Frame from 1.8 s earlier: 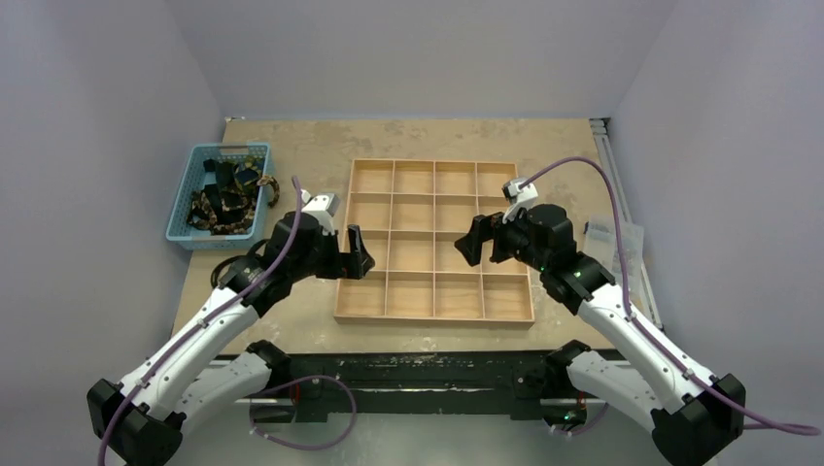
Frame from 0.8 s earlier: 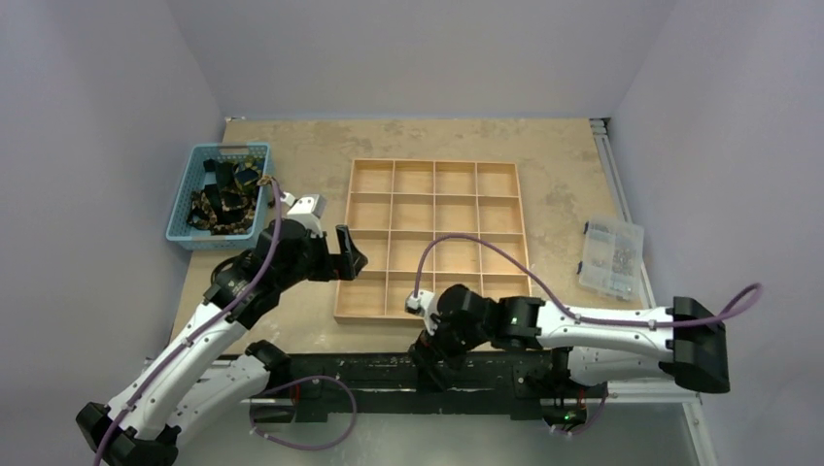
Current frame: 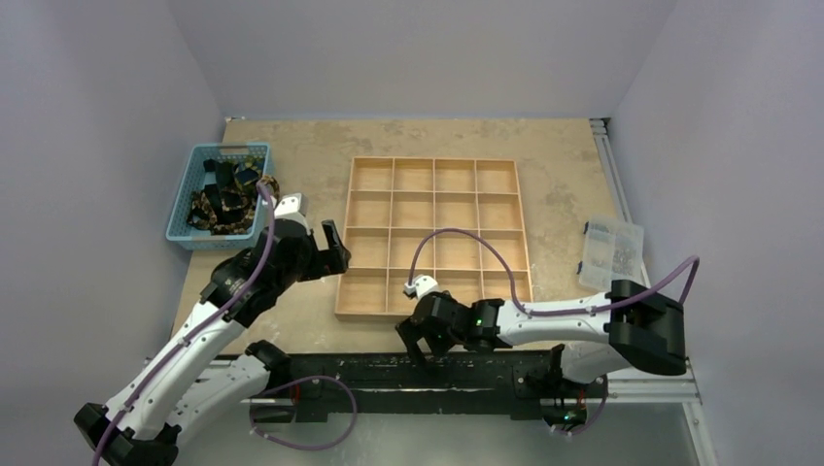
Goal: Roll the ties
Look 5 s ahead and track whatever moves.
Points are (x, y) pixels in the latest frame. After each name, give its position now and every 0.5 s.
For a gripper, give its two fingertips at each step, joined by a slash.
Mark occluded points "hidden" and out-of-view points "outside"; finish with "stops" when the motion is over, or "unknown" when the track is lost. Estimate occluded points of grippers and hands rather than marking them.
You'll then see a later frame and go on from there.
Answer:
wooden compartment tray: (434, 238) (433, 231) (433, 224) (433, 217) (432, 210) (432, 203) (431, 196) (431, 189) (431, 182) (430, 174) (430, 173)
robot's left gripper: (310, 260)/(349, 253) (307, 253)/(346, 244) (306, 251)/(344, 239) (316, 249)/(353, 239) (327, 248)/(362, 238) (332, 250)/(365, 240) (325, 247)/(358, 238) (324, 248)/(358, 239) (321, 248)/(355, 239) (312, 247)/(346, 236) (260, 197)/(294, 177)
robot's right gripper: (410, 352)/(440, 329) (403, 296)/(436, 280) (399, 254)/(433, 243) (461, 229)/(496, 241) (522, 281)/(549, 310) (563, 281)/(579, 318) (582, 267)/(596, 302) (606, 268)/(621, 299) (594, 244)/(618, 271) (582, 202)/(609, 224) (493, 164)/(528, 174)

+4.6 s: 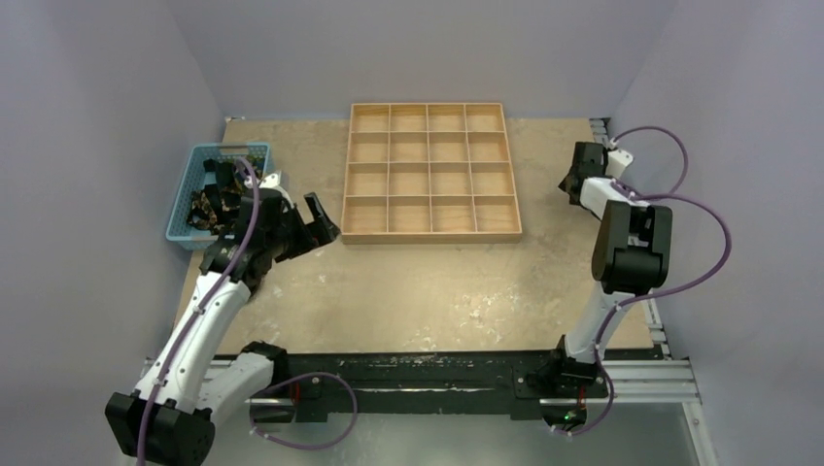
blue tie with yellow flowers: (237, 179) (239, 177) (240, 175) (241, 174) (241, 169) (270, 184) (318, 216) (366, 249) (430, 277) (471, 295) (471, 296)
robot's left gripper: (303, 244)/(338, 230) (243, 186)/(273, 164) (232, 179)/(253, 156) (237, 181)/(253, 161) (242, 174)/(242, 173) (284, 93)/(285, 92) (347, 159)/(348, 159) (342, 205)/(343, 205) (442, 236)/(479, 244) (368, 253)/(403, 258) (401, 304)/(419, 312)
robot's right gripper: (576, 191)/(605, 212) (469, 169)/(505, 174) (443, 179)/(481, 176) (445, 184)/(483, 180) (447, 184)/(485, 181) (449, 177)/(487, 175) (451, 199)/(487, 190) (468, 212)/(504, 205) (497, 211)/(539, 210) (470, 252)/(502, 245) (463, 262)/(489, 257)

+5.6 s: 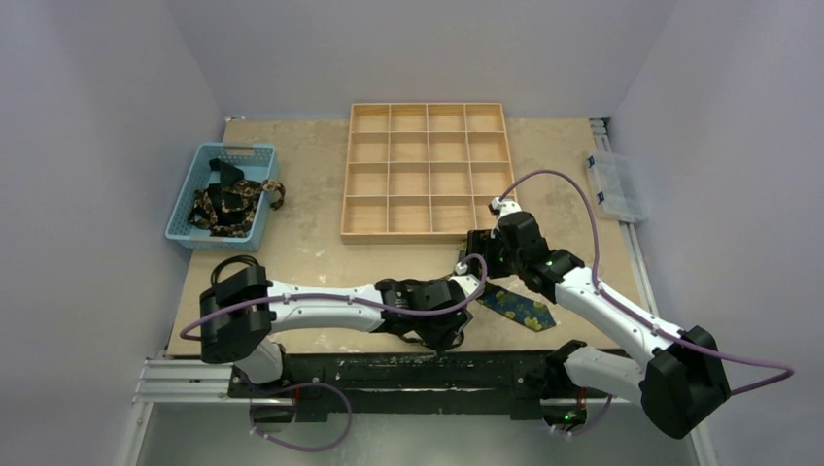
blue tie with yellow flowers: (471, 296) (471, 296) (470, 296) (466, 294) (458, 290) (453, 288) (448, 290) (438, 292) (438, 292) (439, 280) (442, 269)
robot's left gripper: (435, 327)/(450, 342) (422, 339)/(436, 354) (427, 346)/(441, 363) (379, 311)/(381, 311) (330, 304)/(353, 303) (343, 298)/(367, 298) (347, 295)/(370, 295) stops
robot's right gripper: (463, 265)/(489, 262) (463, 263)/(492, 261) (464, 261)/(494, 260) (464, 262)/(493, 261) (462, 272)/(495, 272) (454, 300)/(489, 298) (469, 306)/(473, 306) (447, 283)/(461, 282) (464, 329)/(485, 325) (450, 325)/(452, 325) (499, 249)/(501, 251)

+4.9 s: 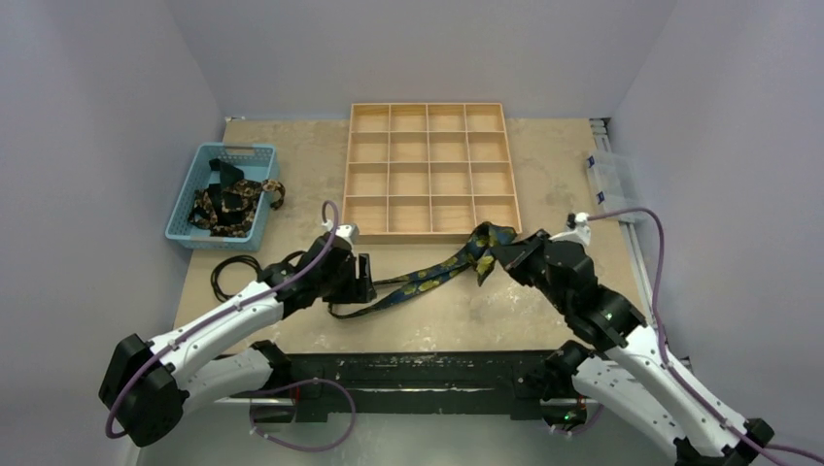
blue tie with yellow flowers: (440, 268) (454, 277) (455, 278) (455, 278) (454, 278) (447, 276) (435, 281) (437, 280) (452, 273) (461, 274) (463, 274)
robot's left gripper: (351, 293)/(375, 294) (352, 295)/(375, 295) (363, 298)/(384, 302) (362, 301)/(382, 303) (342, 302)/(361, 302) (338, 297)/(355, 297) (338, 294)/(346, 294) (337, 293)/(343, 293) stops
robot's right gripper: (493, 248)/(495, 249) (561, 256)/(563, 267) (474, 273)/(486, 277) (463, 280)/(477, 285) (518, 251)/(535, 267) (495, 255)/(506, 262) (472, 243)/(489, 249) (470, 266)/(484, 272) (532, 255)/(543, 266) (534, 228)/(551, 239) (495, 279)/(510, 286)

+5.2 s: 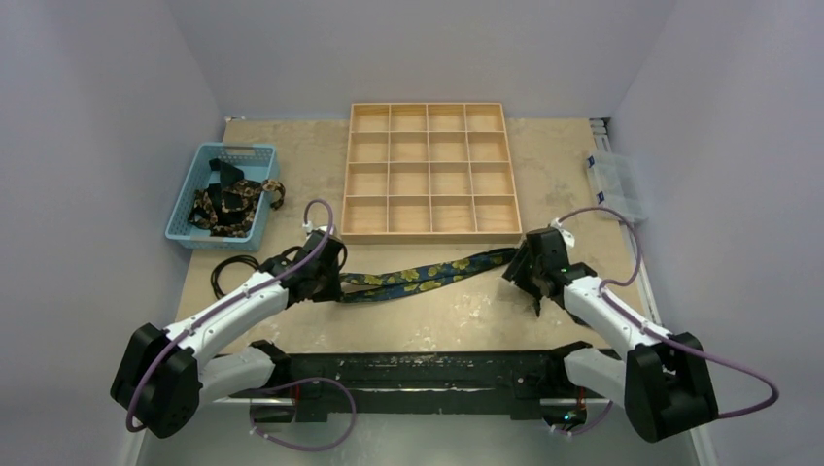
robot's left gripper: (334, 294)/(339, 293) (331, 292)/(338, 291) (322, 287)/(341, 284) (326, 283)/(344, 281) (328, 276)/(346, 274) (329, 277)/(347, 274) (329, 284)/(347, 281) (339, 274)/(353, 271) stops
robot's right gripper: (506, 274)/(522, 284) (532, 239)/(548, 250) (533, 242)/(549, 255) (547, 221)/(553, 226) (547, 229)/(548, 230) (556, 258)/(557, 260) (559, 243)/(566, 250) (548, 267)/(562, 285) (560, 265)/(567, 274) (564, 239)/(572, 249) (563, 254)/(572, 265)

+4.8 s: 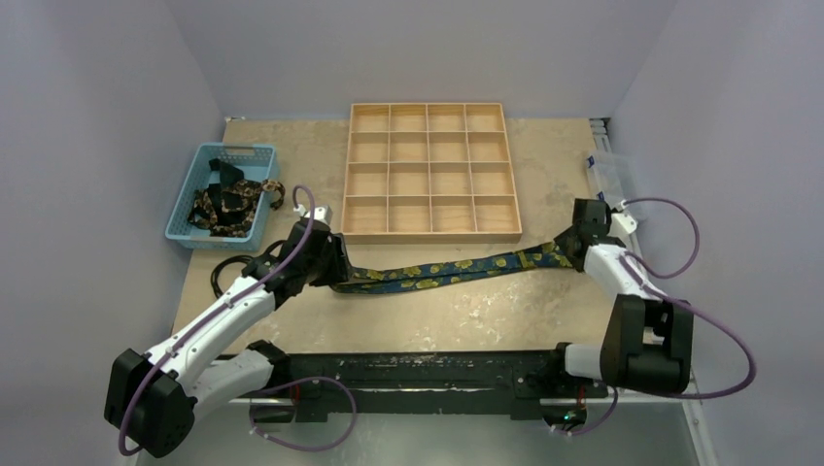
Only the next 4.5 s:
robot's left gripper: (335, 273)/(352, 271) (334, 273)/(352, 270) (335, 272)/(353, 269) (341, 278)/(358, 275) (355, 278)/(365, 276) (349, 287)/(359, 284) (338, 267)/(358, 264) (331, 267)/(346, 266) (340, 269)/(345, 269) (338, 260)/(339, 260)
robot's right gripper: (566, 244)/(577, 258) (566, 257)/(569, 261) (571, 246)/(572, 248) (565, 244)/(568, 246) (554, 229)/(560, 234) (556, 237)/(561, 243) (557, 245)/(572, 260) (527, 232)/(548, 244) (519, 234)/(540, 244) (510, 235)/(528, 243)

